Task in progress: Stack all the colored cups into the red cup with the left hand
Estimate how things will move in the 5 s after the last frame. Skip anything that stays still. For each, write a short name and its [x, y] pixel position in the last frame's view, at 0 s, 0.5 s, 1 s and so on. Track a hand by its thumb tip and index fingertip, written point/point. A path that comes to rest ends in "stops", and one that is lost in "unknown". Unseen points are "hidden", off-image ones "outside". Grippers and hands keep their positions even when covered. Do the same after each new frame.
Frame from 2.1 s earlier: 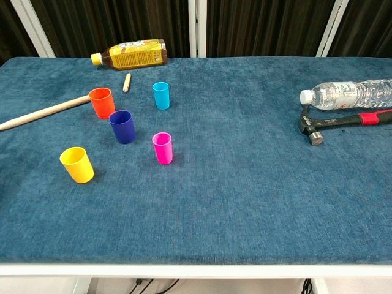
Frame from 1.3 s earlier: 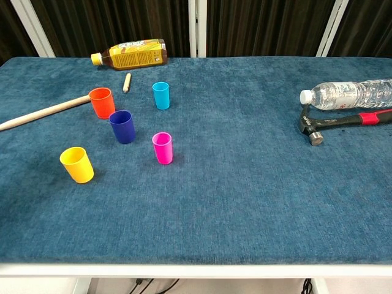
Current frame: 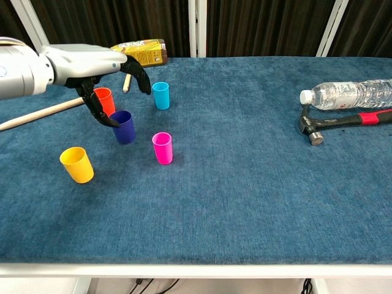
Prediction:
dark blue cup: [123, 127] [123, 127] [123, 124] [120, 117] [110, 76] [95, 79] [98, 91] [102, 102] stops
five-fingered robot hand: [118, 126]/[143, 92] [115, 133]/[132, 108] [118, 131]/[127, 109] [116, 124]/[121, 101] [108, 83]/[112, 59] [92, 85]/[94, 64] [91, 90]/[98, 61] [68, 112]/[91, 68] [35, 159]/[67, 111] [57, 179]/[86, 136] [68, 180]/[90, 146]

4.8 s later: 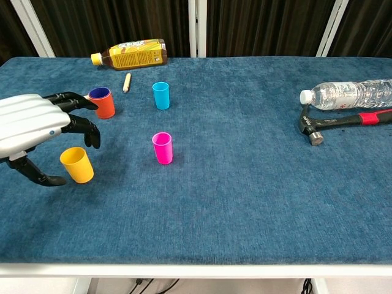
yellow cup: [77, 165] [77, 165] [77, 165] [77, 149] [78, 76] [93, 69] [91, 82] [97, 94] [101, 100] stops
five-fingered robot hand: [66, 181]/[89, 146] [73, 177]/[91, 146] [71, 177]/[77, 149] [73, 162]/[75, 131] [77, 86]/[76, 58] [94, 77]/[90, 53] [91, 89]/[85, 67] [111, 80]/[116, 48] [135, 85]/[146, 52] [153, 100]/[160, 75] [154, 102]/[157, 82]

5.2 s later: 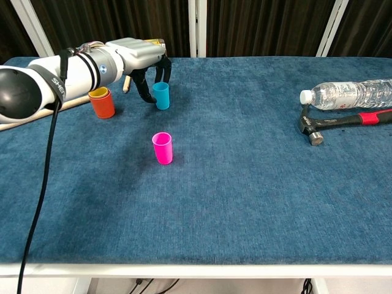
light blue cup: [161, 96] [159, 88] [135, 71] [98, 65] [92, 80] [99, 93] [100, 100] hidden hidden hidden hidden
five-fingered robot hand: [156, 101]/[157, 83] [156, 92]/[153, 76] [131, 75]/[128, 57] [93, 69]/[89, 49] [88, 84]/[82, 67] [95, 91]/[106, 63] [122, 120]/[147, 79] [148, 158]/[175, 120] [153, 160]/[172, 130] [156, 157]/[166, 133] [158, 155]/[164, 132]

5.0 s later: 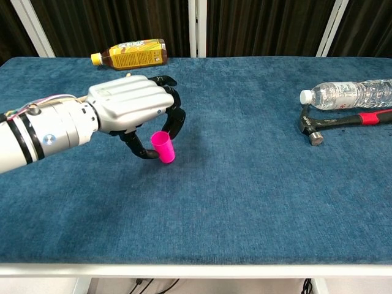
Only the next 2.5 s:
pink cup: [163, 147] [138, 81] [91, 70] [95, 87] [100, 99] [100, 99]
five-fingered robot hand: [158, 155]/[164, 132] [134, 90]/[138, 66] [89, 77]/[91, 55] [91, 86]/[93, 64] [64, 80]/[74, 49] [23, 69]/[34, 29]

